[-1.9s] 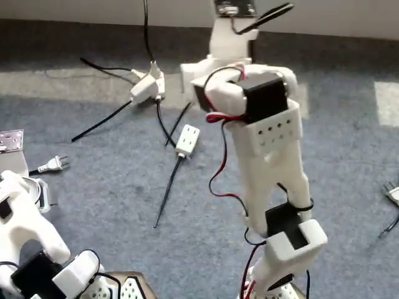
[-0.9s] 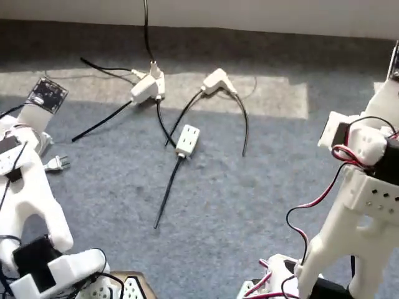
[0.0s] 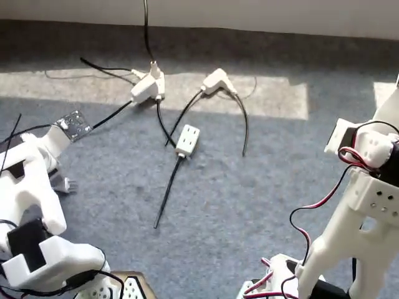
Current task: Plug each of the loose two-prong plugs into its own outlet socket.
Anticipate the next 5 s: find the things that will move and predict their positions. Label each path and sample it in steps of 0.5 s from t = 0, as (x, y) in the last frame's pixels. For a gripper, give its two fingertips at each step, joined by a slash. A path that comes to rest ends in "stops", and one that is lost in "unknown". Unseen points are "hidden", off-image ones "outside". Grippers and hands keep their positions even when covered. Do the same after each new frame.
white two-prong plug with black cord: (62, 184) (67, 192) (65, 194) (64, 199) (67, 191) (67, 191) hidden hidden hidden hidden (67, 191)
left gripper: (57, 189)/(56, 177) (65, 197)/(64, 186) (63, 200)/(63, 189) (59, 207)/(62, 197) (62, 210)/(60, 199) (41, 196)/(40, 185) (62, 201)/(61, 186) (75, 218)/(74, 208) (71, 217)/(70, 206) (68, 216)/(66, 204) (65, 212)/(63, 200)
right gripper: (362, 152)/(382, 156) (362, 152)/(382, 156) (368, 155)/(387, 159) (373, 158)/(391, 162) (382, 163)/(397, 167) (382, 163)/(397, 167) (358, 186)/(376, 190) (330, 204)/(345, 207) (309, 211)/(323, 213) (289, 218)/(301, 218) (272, 223)/(283, 223)

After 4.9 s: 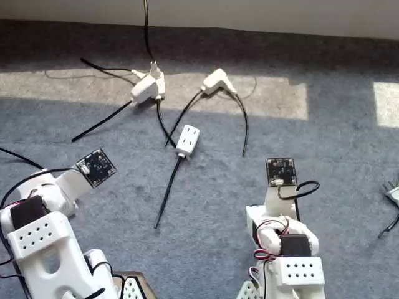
left gripper: (65, 215)/(62, 202) (65, 199)/(64, 188) (62, 200)/(62, 188) (56, 228)/(53, 215) (56, 228)/(59, 217) (61, 210)/(76, 201) (59, 210)/(82, 194) (63, 209)/(92, 190) (60, 206)/(89, 184) (57, 218)/(80, 197) (60, 213)/(78, 200)

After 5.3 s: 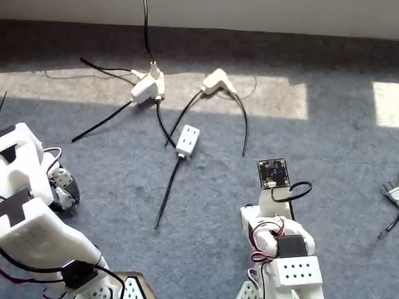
white two-prong plug with black cord: (64, 197) (59, 188) (64, 183) (75, 180) (87, 178) (88, 179) (88, 179) (88, 179) (88, 179) (87, 178) (84, 178)
left gripper: (62, 209)/(77, 202) (58, 199)/(72, 192) (61, 191)/(77, 188) (67, 186)/(90, 186) (74, 181)/(104, 184) (77, 187)/(112, 188) (75, 174)/(106, 177) (77, 184)/(110, 184) (81, 189)/(115, 184) (79, 189)/(110, 185) (76, 188)/(101, 185)

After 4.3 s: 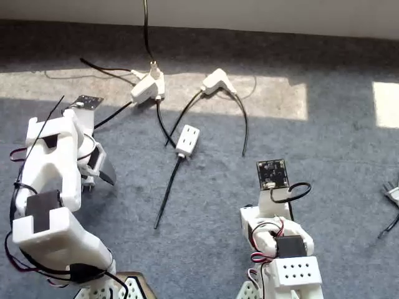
white two-prong plug with black cord: (88, 179) (85, 178) (83, 177) (80, 176) (80, 176) (80, 176) (80, 176) (80, 176) (75, 178) (79, 176) (114, 152)
left gripper: (80, 189)/(114, 185) (78, 188)/(105, 185) (75, 187)/(96, 185) (72, 186)/(87, 186) (72, 185)/(89, 184) (74, 181)/(95, 178) (74, 182)/(94, 180) (72, 180)/(92, 178) (69, 180)/(82, 179) (74, 179)/(85, 178) (109, 156)/(120, 153)

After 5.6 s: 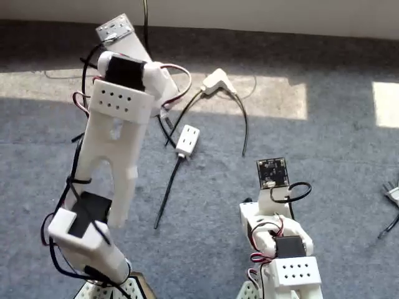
white two-prong plug with black cord: (165, 116) (173, 130) (185, 132) (192, 131) (197, 129) (200, 129) (202, 131) (202, 131) (195, 129) (183, 123) hidden
left gripper: (161, 121)/(170, 116) (171, 134)/(178, 129) (185, 135)/(191, 129) (192, 133)/(196, 126) (197, 130)/(201, 123) (202, 129)/(206, 123) (205, 130)/(208, 123) (204, 130)/(207, 123) (198, 127)/(202, 120) (180, 121)/(183, 114) (173, 122)/(177, 115)
right gripper: (256, 209)/(277, 215) (254, 206)/(277, 213) (232, 190)/(255, 193) (222, 176)/(242, 176) (222, 157)/(239, 155) (230, 148)/(246, 146) (244, 147)/(259, 146) (224, 145)/(239, 142) (236, 141)/(251, 139) (271, 167)/(287, 169) (265, 188)/(282, 190)

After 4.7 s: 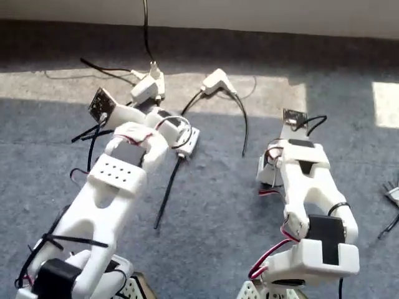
white two-prong plug with black cord: hidden hidden hidden hidden hidden hidden (231, 155) (230, 153) (234, 154) (216, 141) hidden
left gripper: (166, 119)/(169, 112) (178, 124)/(182, 117) (184, 125)/(189, 118) (180, 121)/(186, 114) (187, 124)/(192, 117) (209, 137)/(214, 131) (232, 151)/(235, 144) (236, 151)/(239, 144) (238, 152)/(241, 146) (220, 139)/(224, 132) (204, 129)/(209, 122)
right gripper: (266, 187)/(282, 189) (265, 188)/(282, 190) (264, 189)/(282, 191) (264, 189)/(282, 191) (263, 187)/(280, 189) (259, 182)/(276, 185) (255, 178)/(272, 180) (255, 173)/(272, 175) (258, 171)/(275, 173) (269, 177)/(285, 181) (273, 181)/(290, 187)

